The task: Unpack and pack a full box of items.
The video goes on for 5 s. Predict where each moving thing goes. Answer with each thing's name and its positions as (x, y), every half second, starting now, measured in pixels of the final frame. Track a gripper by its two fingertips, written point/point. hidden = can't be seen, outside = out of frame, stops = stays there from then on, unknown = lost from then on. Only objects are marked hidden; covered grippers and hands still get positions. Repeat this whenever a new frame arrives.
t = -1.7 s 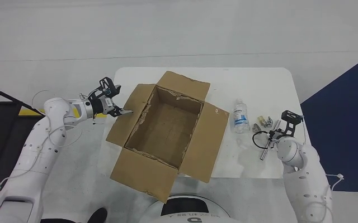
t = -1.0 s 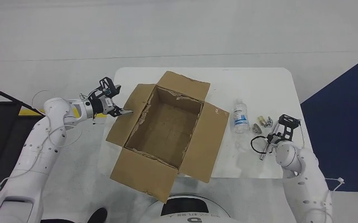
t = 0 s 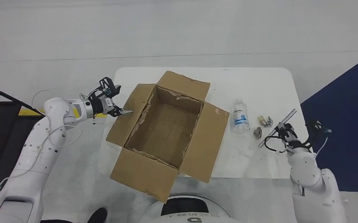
metal rod: (277, 128) (245, 123) (213, 118) (185, 120) (171, 127) stops
robot's right gripper: (280, 122)/(281, 122) (261, 106)/(262, 107) (237, 102)/(237, 102) (177, 115)/(177, 114) (166, 123)/(166, 122) (158, 121)/(173, 117) (188, 101)/(214, 100) (253, 112)/(270, 125) (255, 123)/(266, 131) (254, 125)/(264, 132) (256, 128)/(262, 132)

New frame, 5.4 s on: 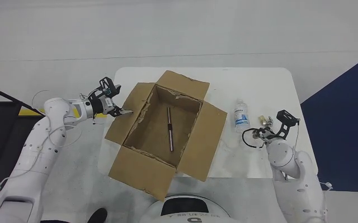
round metal gear: (257, 133) (228, 110) (189, 114) hidden hidden (175, 125) stops
robot's right gripper: (261, 127)/(261, 127) (231, 103)/(231, 103) (167, 112)/(167, 112) (170, 118)/(171, 118) (166, 116)/(176, 112) (206, 90)/(223, 92) (265, 107)/(281, 123) (261, 111)/(273, 120) (255, 113)/(268, 121) (255, 115)/(265, 122) (256, 115)/(262, 120)

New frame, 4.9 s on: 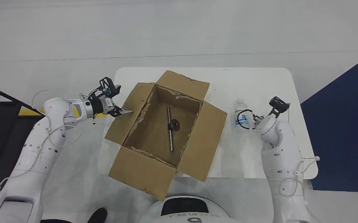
brass and steel fitting: hidden hidden (195, 112) (174, 133) (176, 134) stops
small silver fitting: hidden hidden (270, 122) (270, 122) (270, 122) (270, 122) (270, 122) (270, 121) (268, 110) (253, 96) (223, 95)
robot's right gripper: (256, 118)/(263, 123) (247, 100)/(254, 103) (171, 114)/(178, 109) (167, 132)/(174, 127) (166, 121)/(181, 114) (245, 100)/(262, 110) (265, 109)/(285, 129) (265, 117)/(272, 122) (271, 112)/(272, 112) (250, 99)/(250, 99) (233, 94)/(233, 94)

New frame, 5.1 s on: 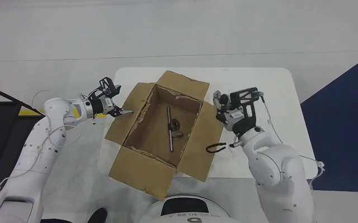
small silver fitting: (217, 95) hidden hidden hidden hidden (186, 118) (186, 118) (186, 118) (186, 118) (186, 118) hidden
clear plastic water bottle: hidden hidden hidden (242, 117) (241, 117) (241, 117) (241, 111) (242, 103) (228, 96) (201, 99) (178, 122)
robot's right gripper: (214, 99)/(215, 99) (181, 117)/(182, 117) (175, 119)/(178, 116) (164, 108)/(176, 97) (211, 103)/(249, 96) (228, 107)/(258, 101) (228, 115)/(249, 109) (235, 104)/(248, 102) (236, 83)/(247, 81) (194, 110)/(203, 100) (174, 129)/(179, 118)

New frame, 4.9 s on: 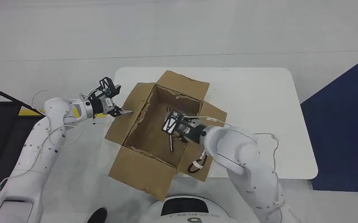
cardboard box: (164, 129) (164, 129) (164, 129) (164, 129) (169, 131) (177, 134) (179, 134) stops
metal rod: (170, 129) (170, 129) (170, 129) (169, 129) (174, 130) (181, 132) stops
round metal gear: hidden hidden hidden (175, 125) (179, 126) (186, 127) stops
small silver fitting: hidden hidden hidden (186, 118) (190, 118) (196, 119) stops
clear plastic water bottle: (178, 122) hidden hidden (181, 136) (187, 137) (195, 139) stops
robot's left gripper: (119, 85)/(133, 113) (119, 85)/(133, 113) (119, 85)/(133, 113) (98, 87)/(116, 110) (115, 93)/(127, 117) (127, 85)/(133, 117) (148, 91)/(147, 124) (155, 92)/(152, 124) (158, 93)/(155, 124) (157, 91)/(155, 122) (152, 89)/(152, 120)
robot's right gripper: (173, 129)/(179, 118) (174, 125)/(179, 115) (163, 141)/(176, 108) (188, 105)/(217, 82) (204, 98)/(233, 83) (209, 97)/(238, 84) (234, 99)/(260, 97) (249, 118)/(276, 123) (240, 117)/(256, 115) (232, 119)/(247, 105) (237, 112)/(256, 101)

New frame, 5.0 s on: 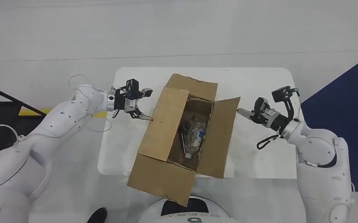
cardboard box: (180, 135) (180, 135) (179, 135) (179, 135) (175, 133) (172, 131) stops
robot's left gripper: (152, 89)/(152, 120) (149, 87)/(150, 119) (120, 79)/(130, 110) (109, 86)/(121, 116) (109, 86)/(121, 116) (104, 86)/(118, 115) (100, 85)/(114, 114) (103, 86)/(117, 115) (104, 88)/(117, 116) (106, 88)/(119, 116) (95, 89)/(112, 114)
robot's right gripper: (237, 112)/(256, 101) (226, 118)/(250, 97) (187, 126)/(204, 96) (160, 119)/(181, 89) (138, 134)/(153, 102) (151, 107)/(176, 80) (207, 88)/(226, 89) (206, 85)/(214, 92) (210, 100)/(209, 93) (194, 126)/(204, 109) (189, 117)/(205, 91)

